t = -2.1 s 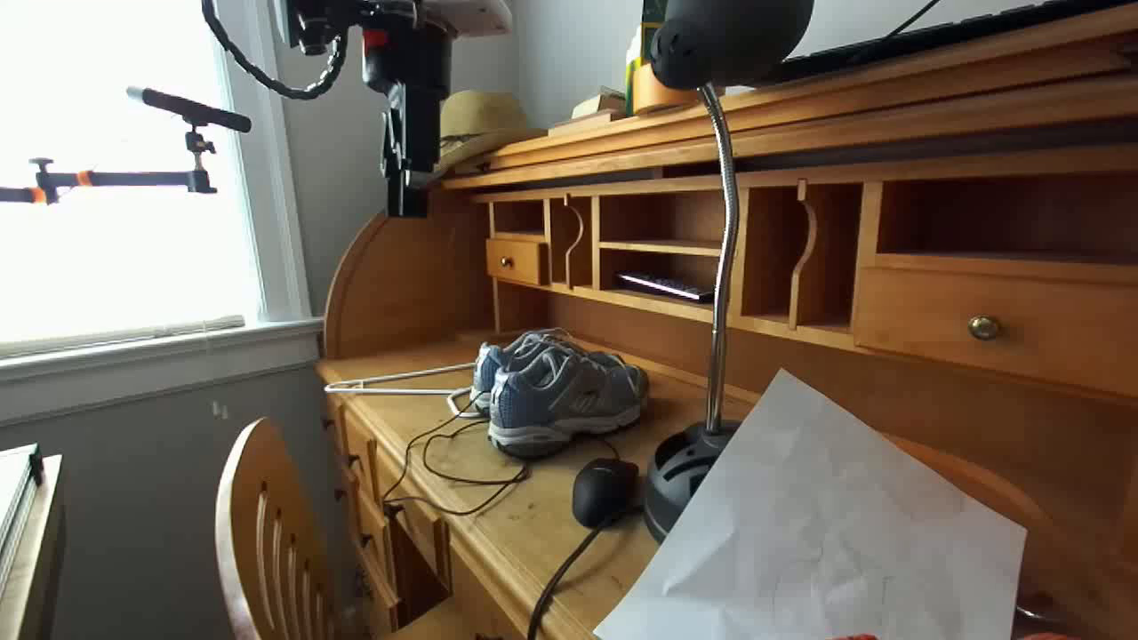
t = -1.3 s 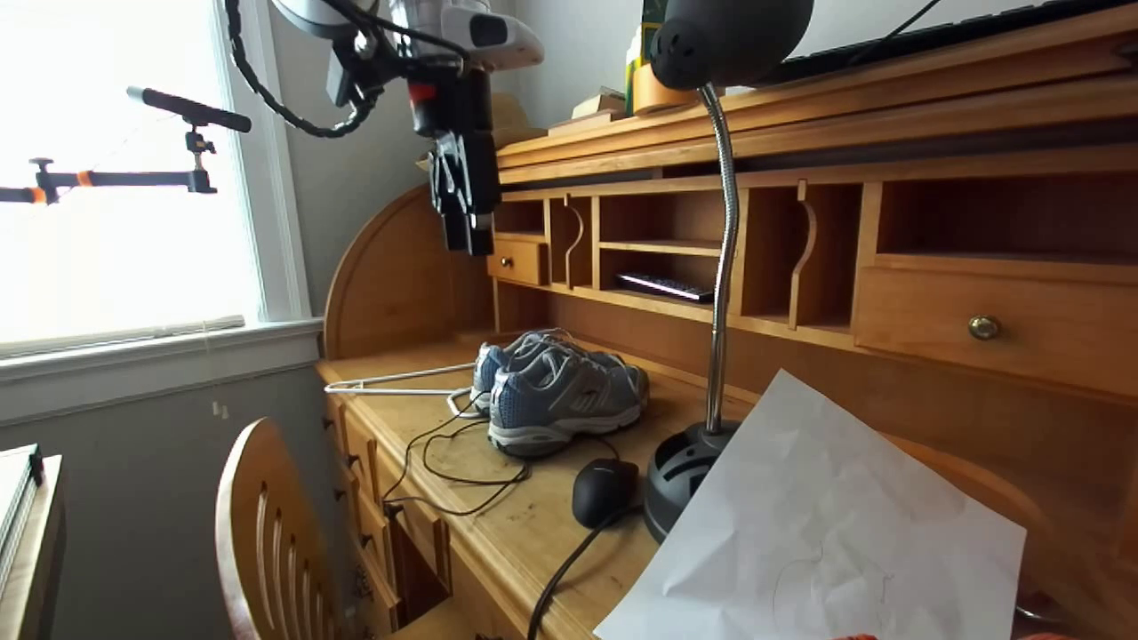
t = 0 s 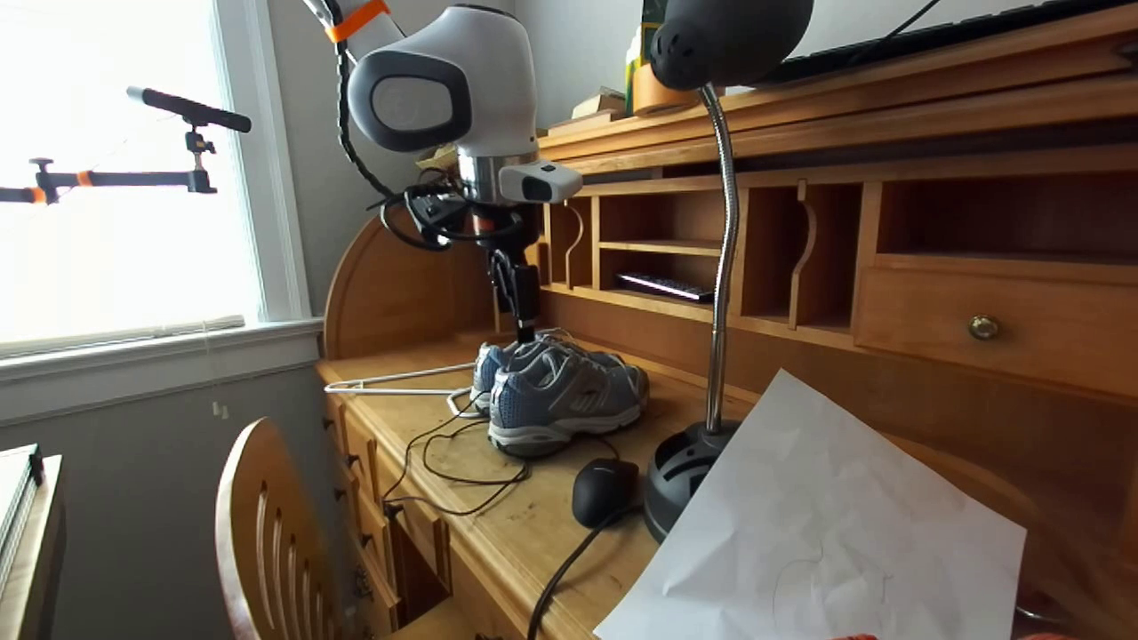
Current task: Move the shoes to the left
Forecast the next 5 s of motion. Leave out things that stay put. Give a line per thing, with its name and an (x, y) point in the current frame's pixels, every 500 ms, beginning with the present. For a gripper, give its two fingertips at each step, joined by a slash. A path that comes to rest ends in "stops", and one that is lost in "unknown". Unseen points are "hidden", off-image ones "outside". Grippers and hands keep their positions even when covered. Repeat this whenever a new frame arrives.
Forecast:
blue-gray right sneaker: (567, 402) (567, 401) (567, 401) (572, 401) (595, 405) (607, 406) (595, 397) (582, 384) (576, 391) stops
gripper: (527, 342)/(507, 314) (531, 357)/(522, 341) (532, 360)/(531, 359) (554, 308)/(554, 306) (601, 295)/(601, 294) (593, 321)/(593, 319) (583, 311)/(583, 310) (566, 297)/(565, 296) (551, 309)/(550, 308) (545, 321)/(545, 320) (550, 335)/(547, 326)

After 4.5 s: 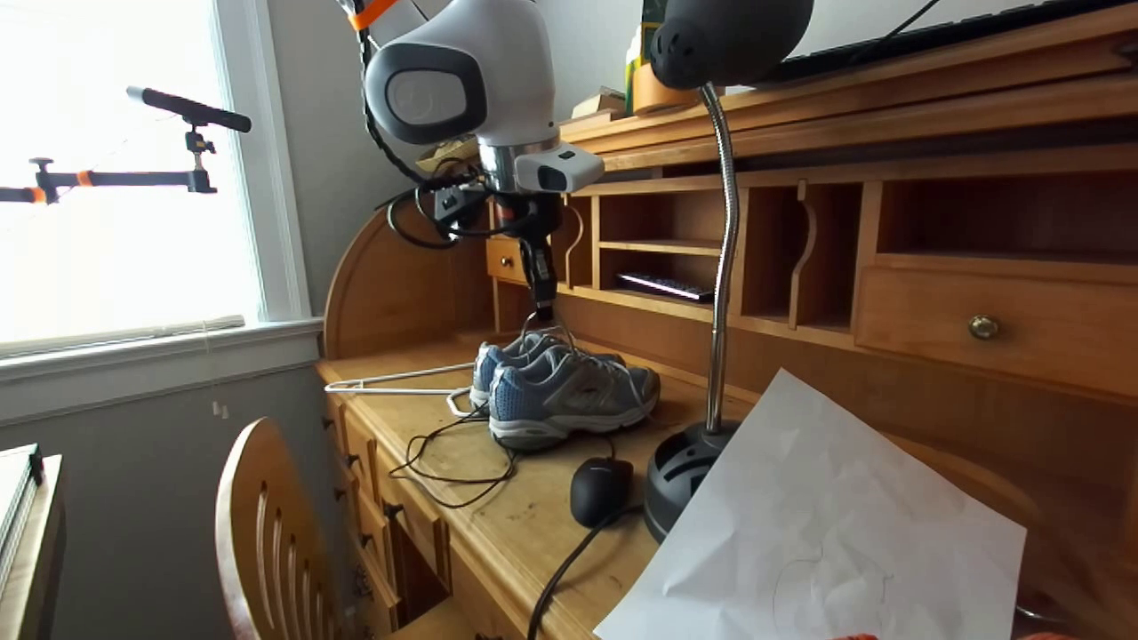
gripper: (546, 321)/(545, 320) (549, 336)/(546, 327) (531, 349)/(529, 344) (524, 362)/(520, 353) (525, 368)/(522, 362) (524, 374)/(523, 370) (528, 362)/(524, 354) (526, 350)/(526, 349) (535, 326)/(535, 325) (551, 303)/(550, 302) (548, 315)/(548, 314)

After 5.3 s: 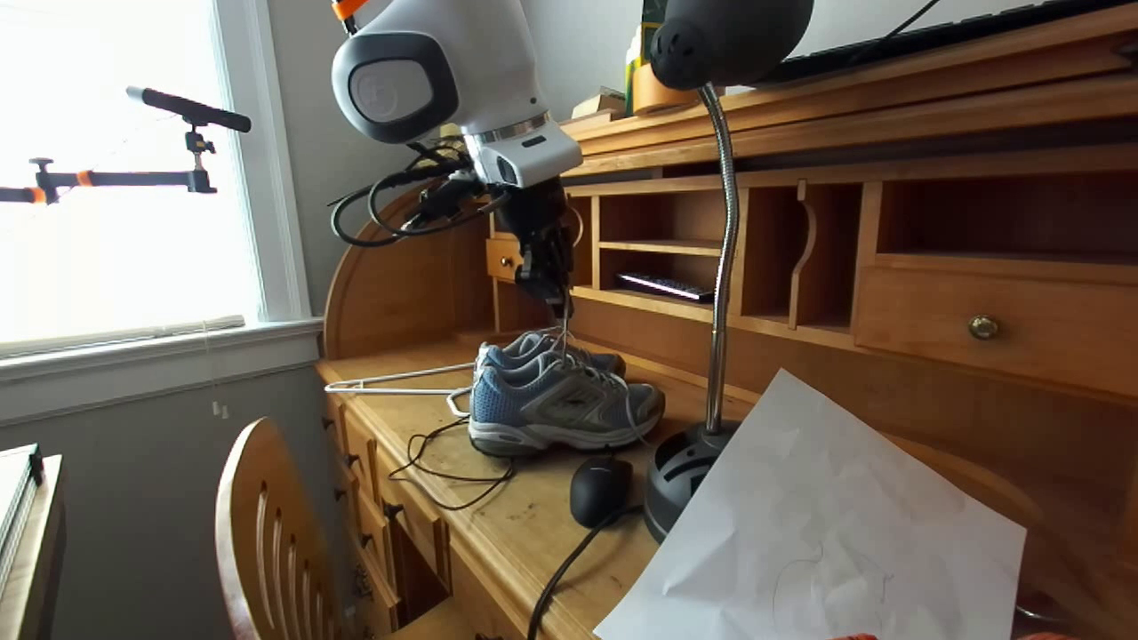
gripper: (565, 318)/(565, 316) (554, 333)/(566, 322) (546, 328)/(569, 308) (559, 304)/(595, 263) (584, 284)/(605, 241) (535, 314)/(559, 276) (491, 334)/(506, 298) (494, 357)/(501, 322) (507, 364)/(504, 328) (522, 374)/(514, 338) (526, 388)/(518, 350)

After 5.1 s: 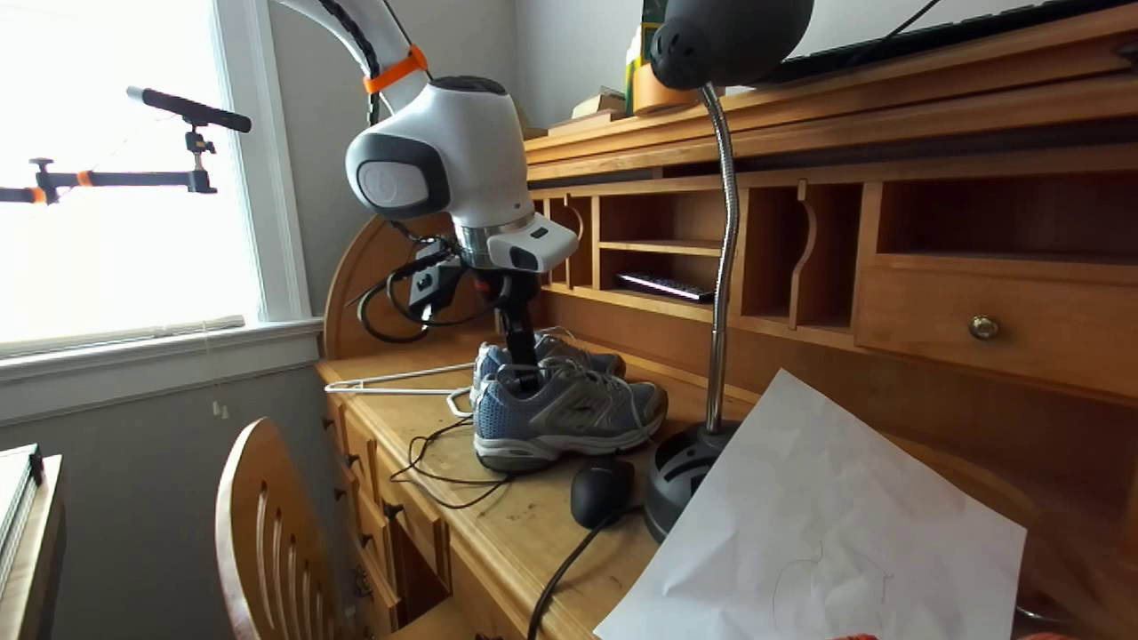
blue-gray right sneaker: (567, 416) (567, 416) (572, 410) (574, 409) (573, 408) (568, 406) (562, 394) (557, 382) (551, 361) (540, 320) (512, 296)
blue-gray left sneaker: (541, 372) (541, 372) (541, 372) (541, 372) (541, 372) (541, 371) (541, 366) (542, 362) (538, 349) (526, 318) hidden
black wired computer mouse: (601, 491) (601, 491) (601, 491) (601, 491) (601, 489) (603, 483) (603, 479) (604, 476) (603, 472) (591, 468) (565, 455)
gripper: (531, 390)/(522, 352) (539, 390)/(529, 350) (541, 384)/(530, 341) (540, 384)/(526, 341) (537, 390)/(522, 351) (532, 401)/(520, 373) (528, 395)/(524, 386) (527, 384)/(523, 378) (521, 364)/(519, 360) (509, 315)/(507, 311) (486, 290)/(485, 287)

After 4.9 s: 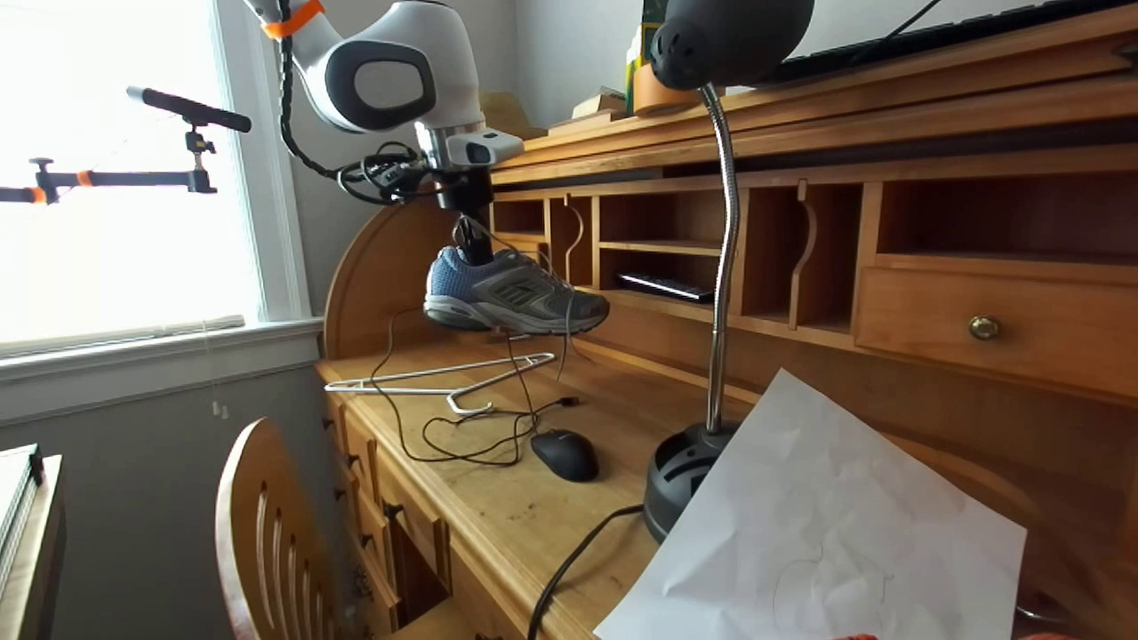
blue-gray right sneaker: (512, 297) (509, 294) (510, 290) (507, 254) (491, 261) (472, 280) (457, 300) (472, 322) (483, 331) (491, 335) (494, 340)
blue-gray left sneaker: hidden hidden (491, 292) (489, 255) (474, 260) (454, 277) (439, 295) (452, 316) (463, 324) (471, 330) (474, 335)
black wired computer mouse: (565, 455) (565, 455) (565, 455) (557, 452) (552, 451) (549, 449) (546, 448) (544, 446) (536, 436) (531, 430) (530, 428)
gripper: (488, 292)/(486, 288) (483, 287)/(481, 284) (482, 290)/(480, 287) (482, 251)/(479, 249) (465, 246)/(462, 243) (448, 263)/(445, 260) (429, 296)/(425, 292) (453, 321)/(448, 317) (461, 329)/(456, 326) (468, 336)/(463, 333) (478, 332)/(462, 323)

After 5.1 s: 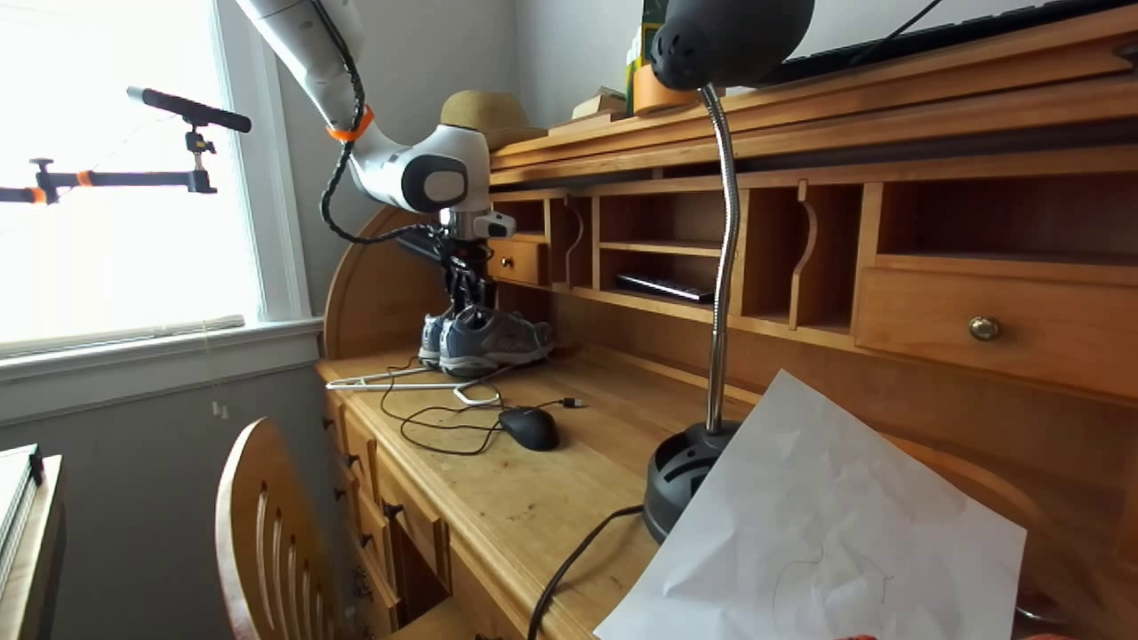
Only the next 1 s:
gripper: (481, 327)/(462, 317) (480, 297)/(457, 287) (467, 258)/(446, 253)

